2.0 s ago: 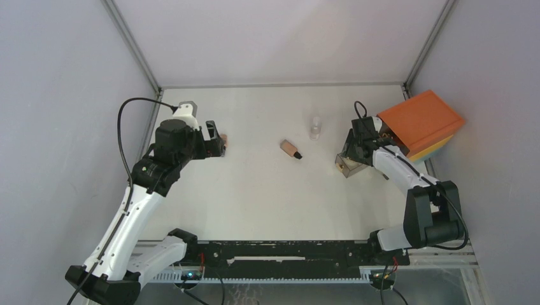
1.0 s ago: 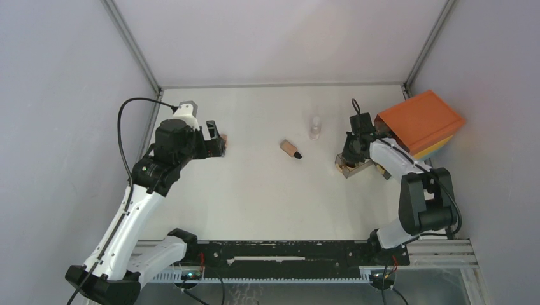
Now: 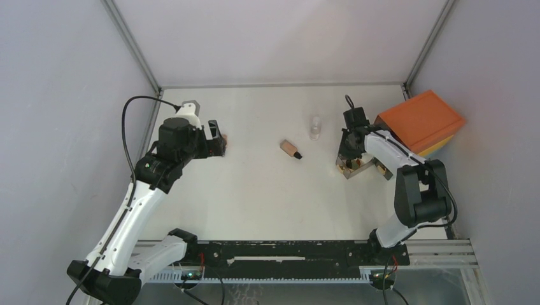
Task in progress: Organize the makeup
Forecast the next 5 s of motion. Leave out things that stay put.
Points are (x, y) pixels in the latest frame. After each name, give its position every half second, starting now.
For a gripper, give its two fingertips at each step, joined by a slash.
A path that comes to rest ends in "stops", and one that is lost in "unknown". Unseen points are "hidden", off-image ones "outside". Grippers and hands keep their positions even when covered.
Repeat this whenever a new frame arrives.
robot's left gripper: (200, 142)/(225, 141) (200, 142)/(225, 141) (200, 142)/(225, 141) (201, 142)/(225, 141) (201, 143)/(225, 141) (201, 143)/(225, 141) (200, 142)/(224, 140) (199, 142)/(223, 140) (199, 142)/(223, 140) (193, 144)/(218, 141) (189, 145)/(215, 142)
robot's right gripper: (343, 157)/(343, 157) (359, 156)/(359, 156) (355, 162)/(355, 162) (368, 158)/(368, 158) (365, 159)/(365, 159) (378, 154)/(378, 154) (356, 144)/(356, 144) (358, 163)/(358, 163) (346, 153)/(354, 154) (289, 148)/(302, 143) (287, 151)/(298, 147)

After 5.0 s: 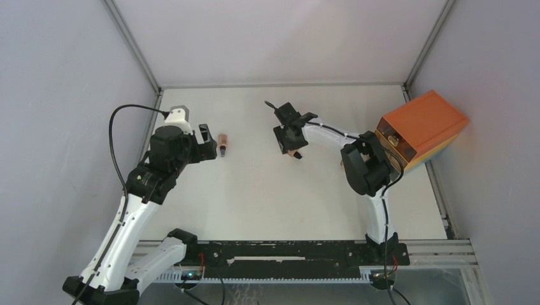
smoky clear drawer with gold knob: (359, 163) (359, 163) (359, 163) (360, 163) (361, 162) (361, 162) (361, 162) (361, 162) (361, 162) (376, 149) (377, 145)
wide beige foundation bottle with black cap: (290, 149) (290, 147) (339, 154) (358, 155) (361, 157) (362, 160) (361, 161) (361, 161) hidden hidden hidden
robot's left gripper: (189, 145)/(215, 142) (189, 145)/(215, 142) (192, 144)/(217, 142) (192, 144)/(217, 142) (192, 144)/(217, 141) (192, 144)/(217, 142) (192, 144)/(217, 142) (192, 144)/(217, 142) (194, 144)/(219, 141) (195, 145)/(220, 143) (201, 143)/(225, 141)
robot's right gripper: (286, 151)/(298, 147) (292, 148)/(296, 147) (352, 147)/(356, 152) (357, 150)/(361, 155) (360, 155)/(364, 160) (364, 157)/(367, 162) (359, 152)/(365, 161) (353, 155)/(353, 155) (345, 164)/(345, 164) (374, 151)/(374, 151) (381, 118)/(383, 119)

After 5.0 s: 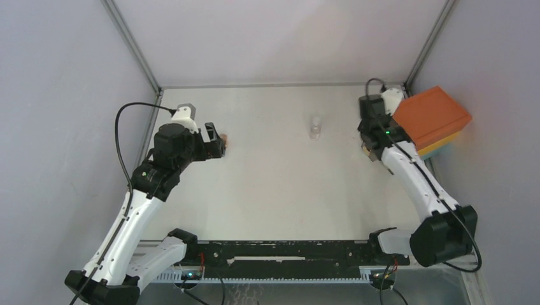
orange drawer organizer: (424, 127) (420, 128) (411, 128) (383, 127) (372, 126) stops
smoky clear drawer with gold knob: (377, 145) (376, 144) (368, 144) (345, 146) (341, 147) hidden hidden hidden hidden (351, 147) (351, 147)
smoky clear drawer with gold knob: (389, 162) (389, 162) (381, 161) (357, 160) (345, 161) hidden hidden hidden hidden (346, 159) (344, 161)
wide beige foundation bottle with black cap: hidden (377, 143) (369, 143) (347, 144) hidden hidden hidden hidden hidden hidden hidden
robot's left gripper: (200, 143)/(224, 141) (208, 141)/(231, 140) (210, 143)/(233, 142) (213, 143)/(235, 142) (212, 142)/(235, 141) (208, 147)/(231, 145) (206, 148)/(229, 146) (222, 149)/(244, 149) (300, 170)/(318, 169) (336, 176)/(346, 166) (346, 174)/(353, 163)
robot's right gripper: (372, 125)/(373, 126) (387, 103)/(399, 110) (372, 103)/(384, 109) (334, 108)/(345, 111) (307, 147)/(315, 145) (318, 168)/(318, 168) (333, 155)/(333, 155) (330, 143)/(333, 143) (367, 131)/(376, 134) (375, 127)/(383, 132) (377, 127)/(384, 132)

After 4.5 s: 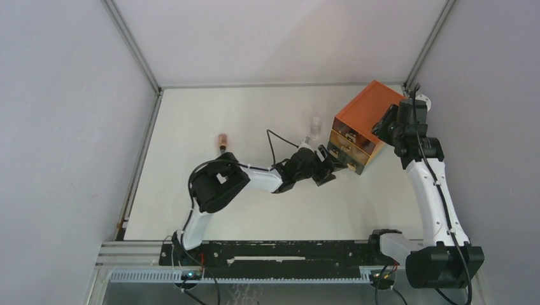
smoky clear drawer with gold knob: (346, 159) (344, 161) (343, 164) (342, 166) (340, 168) (339, 170) (337, 172) (336, 175) stops
slim beige makeup tube with dark cap: (223, 145) (223, 145) (223, 145) (223, 145) (223, 145) (223, 145) (223, 145) (223, 145) (223, 145) (226, 147) (269, 156)
robot's left gripper: (336, 176)/(347, 166) (347, 174)/(353, 163) (354, 169)/(356, 164) (342, 175)/(344, 171) (321, 191)/(325, 180) (296, 180)/(306, 167) (216, 158)/(233, 144) (203, 142)/(224, 134) (210, 144)/(228, 142) (218, 144)/(226, 144) (239, 133)/(247, 134)
robot's right gripper: (375, 127)/(383, 132) (377, 127)/(385, 132) (376, 128)/(383, 133) (376, 128)/(383, 133) (374, 127)/(384, 133) (333, 155)/(346, 156) (321, 175)/(336, 175) (314, 182)/(328, 180) (314, 176)/(329, 174) (325, 158)/(340, 157) (339, 153)/(354, 155)

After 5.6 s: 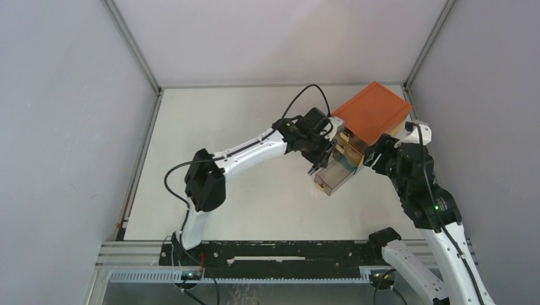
slim beige makeup tube with dark cap: (317, 166) (330, 168) (332, 173) stops
clear plastic bottle: hidden hidden hidden (315, 127) (315, 127) (308, 125) (297, 120) (288, 121) (285, 132) (283, 143) (300, 157)
robot's left gripper: (319, 160)/(326, 165) (332, 163)/(341, 170) (323, 156)/(338, 167) (295, 122)/(313, 128) (302, 119)/(321, 123) (311, 120)/(321, 122) (299, 119)/(308, 120) (273, 110)/(281, 115) (274, 108)/(281, 113) (284, 134)/(290, 137) (271, 125)/(289, 130)
robot's right gripper: (366, 148)/(383, 153) (370, 150)/(387, 155) (371, 152)/(387, 157) (369, 151)/(385, 156) (365, 149)/(381, 154) (362, 148)/(377, 152) (354, 148)/(370, 152) (318, 137)/(329, 141) (295, 155)/(307, 141) (276, 153)/(284, 141) (285, 151)/(292, 144)

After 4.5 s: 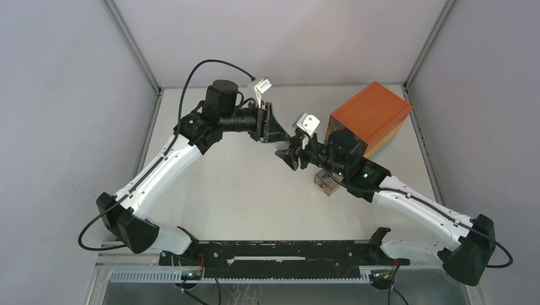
clear plastic bottle: (283, 144) (302, 158) (321, 172) (329, 183) (327, 190) (326, 186) (325, 180) (324, 176) (324, 176) (327, 174) (332, 169)
robot's left gripper: (285, 134)/(290, 137) (266, 122)/(286, 128) (234, 113)/(258, 115) (234, 115)/(258, 117) (236, 117)/(260, 118) (239, 118)/(262, 120) (270, 156)/(287, 162) (306, 174)/(318, 182) (317, 179)/(325, 184) (324, 181)/(329, 184) (322, 182)/(328, 183)
robot's right gripper: (276, 152)/(283, 142) (289, 150)/(297, 145) (319, 168)/(327, 174) (327, 174)/(335, 181) (323, 185)/(331, 192) (321, 175)/(330, 180) (324, 173)/(332, 179) (321, 169)/(327, 177) (321, 169)/(327, 177) (326, 171)/(333, 179) (344, 164)/(356, 180)

